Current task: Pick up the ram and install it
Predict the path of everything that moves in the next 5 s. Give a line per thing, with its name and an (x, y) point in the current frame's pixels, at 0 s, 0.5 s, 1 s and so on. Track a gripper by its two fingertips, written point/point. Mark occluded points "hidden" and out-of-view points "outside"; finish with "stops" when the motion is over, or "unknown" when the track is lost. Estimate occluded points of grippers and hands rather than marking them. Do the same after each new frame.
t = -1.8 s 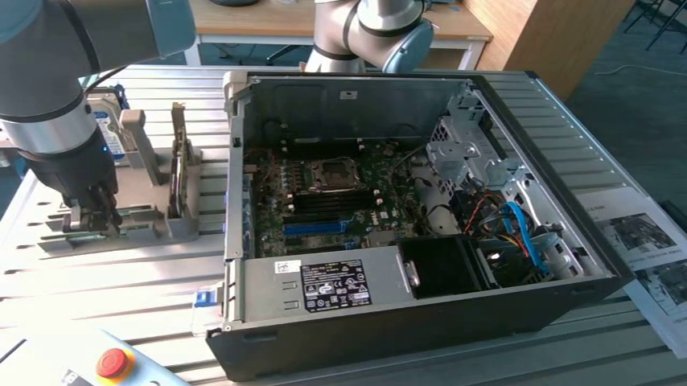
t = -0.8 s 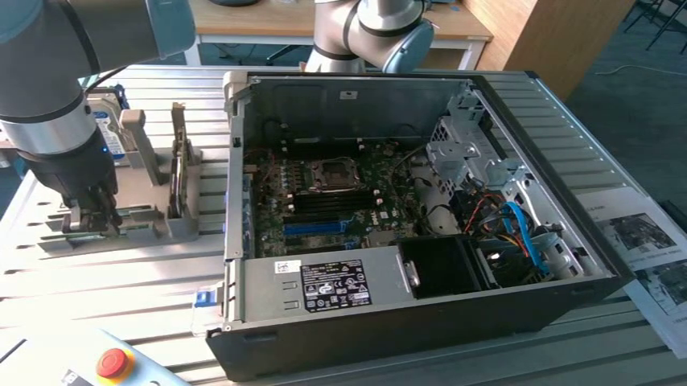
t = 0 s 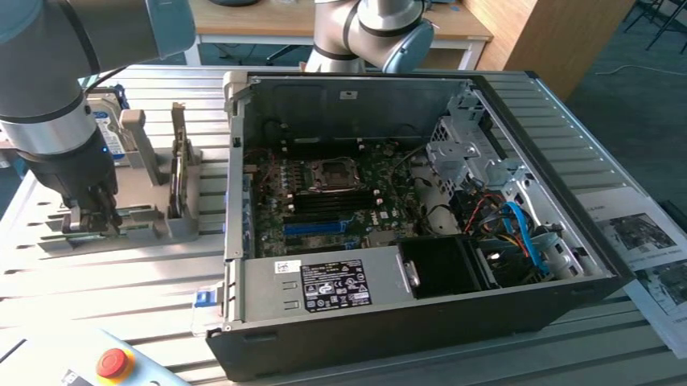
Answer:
green RAM stick: (98, 236) (98, 236) (98, 236) (98, 236) (98, 236) (96, 234) (93, 231) (90, 226) (88, 223) (86, 220) (82, 215)
gripper: (114, 227)/(112, 234) (114, 227)/(112, 234) (113, 229)/(112, 232) (113, 230)/(112, 231) (113, 230)/(112, 231) (112, 228)/(111, 229) (109, 225)/(109, 226) (107, 221)/(107, 222) (105, 218)/(105, 219) (103, 214)/(102, 215) (100, 210)/(100, 211)

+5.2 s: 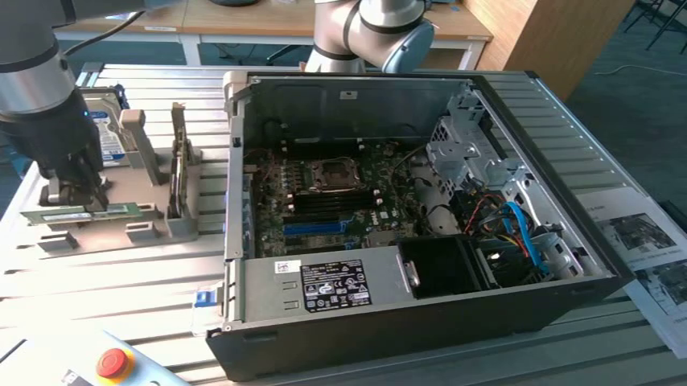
green RAM stick: (81, 213) (78, 210) (76, 206) (72, 202) (68, 197) (64, 193) (60, 187) (55, 182) (51, 176) (47, 171) (43, 166)
gripper: (99, 209)/(99, 210) (97, 206)/(97, 207) (95, 202)/(95, 203) (92, 198)/(92, 199) (89, 193)/(89, 194) (86, 188)/(85, 189) (82, 182)/(82, 183) (78, 177)/(78, 178) (75, 171)/(75, 172) (72, 166)/(71, 167) (68, 161)/(68, 162)

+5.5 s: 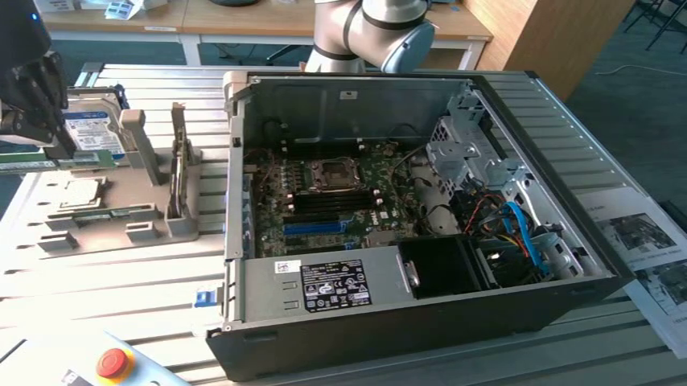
green RAM stick: (40, 162) (36, 156) (32, 151) (29, 145) (24, 139) (21, 135) (19, 133) (18, 131) (14, 126) (12, 122) (11, 121)
gripper: (65, 156)/(65, 157) (62, 151)/(61, 152) (59, 146)/(58, 147) (55, 141)/(55, 142) (52, 135)/(51, 136) (48, 130)/(48, 131) (47, 128)/(46, 129) (46, 127)/(46, 128) (43, 121)/(42, 122) (39, 116)/(39, 117) (39, 116)/(39, 117)

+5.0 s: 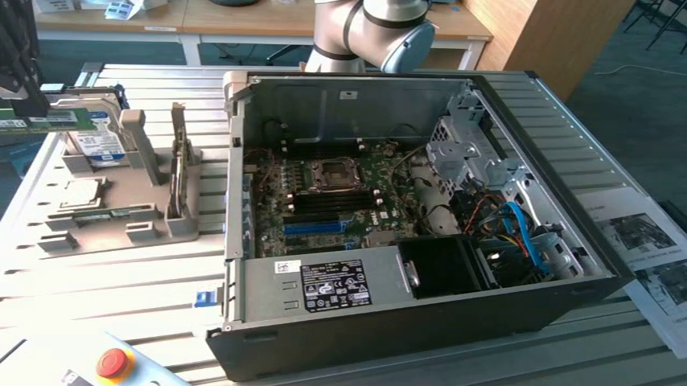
green RAM stick: (11, 121) (16, 120) (24, 120) (35, 120) (47, 120) (60, 120) (72, 120) (83, 119) (94, 119) (104, 119) (113, 119)
gripper: (39, 116)/(39, 117) (42, 116)/(42, 117) (51, 116)/(51, 117) (62, 116)/(62, 117) (74, 115)/(73, 116) (85, 115)/(85, 116) (96, 115)/(96, 116) (107, 115)/(107, 116) (117, 114)/(117, 115) (127, 114)/(126, 115) (135, 114)/(135, 115)

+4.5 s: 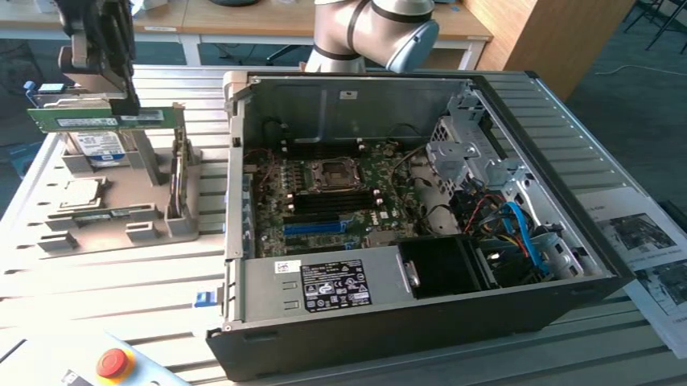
green RAM stick: (104, 119) (113, 119) (122, 118) (131, 118) (140, 118) (147, 118) (155, 118) (168, 118) (186, 117) (200, 117) (209, 116)
gripper: (127, 114)/(126, 115) (135, 114)/(135, 115) (144, 113)/(144, 115) (152, 113)/(152, 114) (161, 113)/(161, 114) (169, 113)/(169, 114) (176, 113)/(176, 114) (198, 112)/(198, 113) (211, 111)/(211, 112) (220, 111)/(220, 112) (229, 111)/(229, 112)

